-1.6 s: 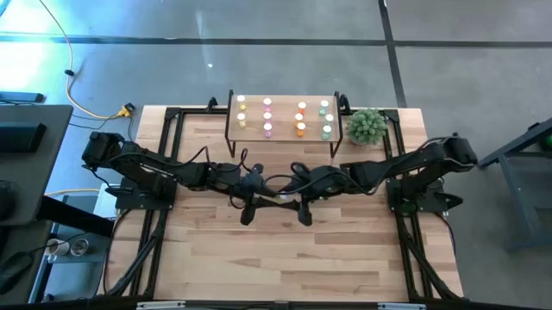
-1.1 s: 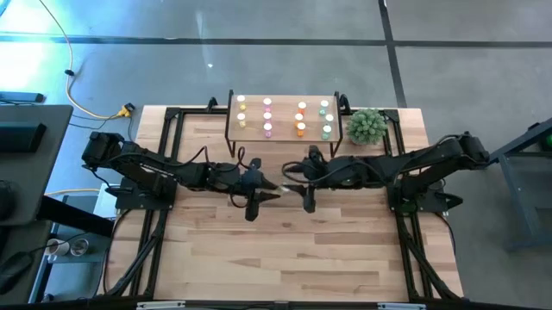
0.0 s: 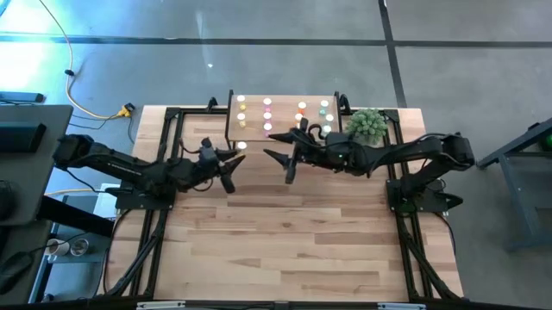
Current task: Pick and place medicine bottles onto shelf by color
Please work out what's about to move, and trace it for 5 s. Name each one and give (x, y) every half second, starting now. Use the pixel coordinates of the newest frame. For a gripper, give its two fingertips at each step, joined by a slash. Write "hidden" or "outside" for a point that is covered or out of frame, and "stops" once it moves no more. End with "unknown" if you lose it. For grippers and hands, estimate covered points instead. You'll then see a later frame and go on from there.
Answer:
yellow bottle with white cap: (242, 149) (240, 150) (238, 152) (238, 146) (237, 142) (239, 141) (241, 141) (241, 141) (241, 141) (241, 141) (242, 136)
robot's left gripper: (243, 151)/(246, 156) (238, 152)/(241, 156) (239, 151)/(241, 157) (237, 141)/(240, 145) (237, 141)/(241, 146) (237, 141)/(240, 146) (241, 141)/(244, 146) (241, 140)/(244, 145) stops
robot's right gripper: (265, 149)/(269, 137) (251, 155)/(253, 143) (243, 150)/(246, 137) (242, 137)/(244, 125) (234, 138)/(237, 126) (236, 142)/(238, 130) (235, 145)/(236, 133) (235, 145)/(236, 134) (236, 143)/(236, 136) stops

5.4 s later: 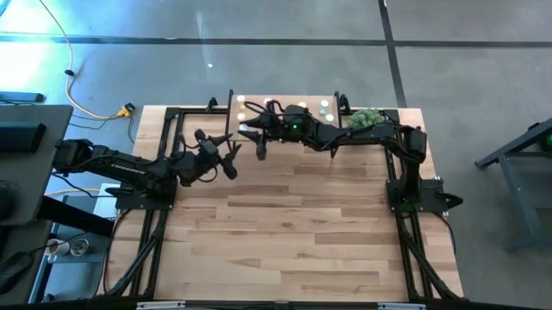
robot's left gripper: (234, 135)/(242, 145) (223, 129)/(232, 138) (217, 131)/(226, 140) (217, 131)/(226, 140) (217, 131)/(226, 140) (217, 131)/(226, 141) (217, 131)/(226, 141) (217, 131)/(226, 141) (218, 132)/(226, 141) (227, 148)/(232, 159) (225, 165)/(225, 177)
robot's right gripper: (238, 131)/(240, 125) (240, 125)/(242, 119) (234, 130)/(235, 124) (236, 131)/(238, 125) (237, 133)/(238, 127) (236, 132)/(238, 126) (236, 133)/(238, 125) (235, 132)/(238, 124) (234, 130)/(236, 122) (234, 128)/(236, 120) (256, 149)/(256, 139)

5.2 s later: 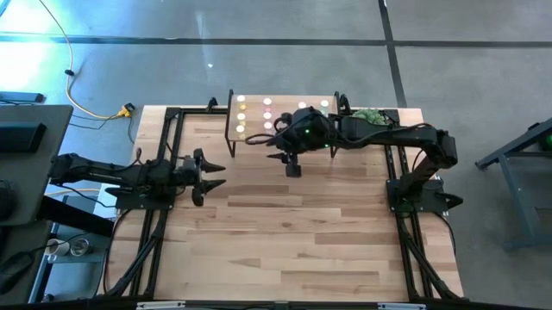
robot's right gripper: (267, 155)/(267, 146) (283, 163)/(282, 154) (315, 129)/(319, 121) (332, 109)/(339, 102) (341, 106)/(348, 102) (336, 113)/(342, 109) (334, 115)/(340, 111) (332, 116)/(338, 112) (331, 117)/(337, 114) (328, 119)/(334, 116) (332, 115)/(339, 112)

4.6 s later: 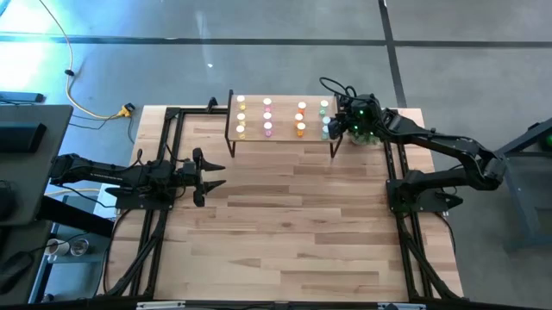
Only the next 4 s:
robot's right gripper: (329, 119)/(335, 116) (332, 113)/(339, 110) (337, 111)/(344, 105) (345, 149)/(347, 141) (342, 177)/(342, 169) (343, 170)/(345, 163) stops

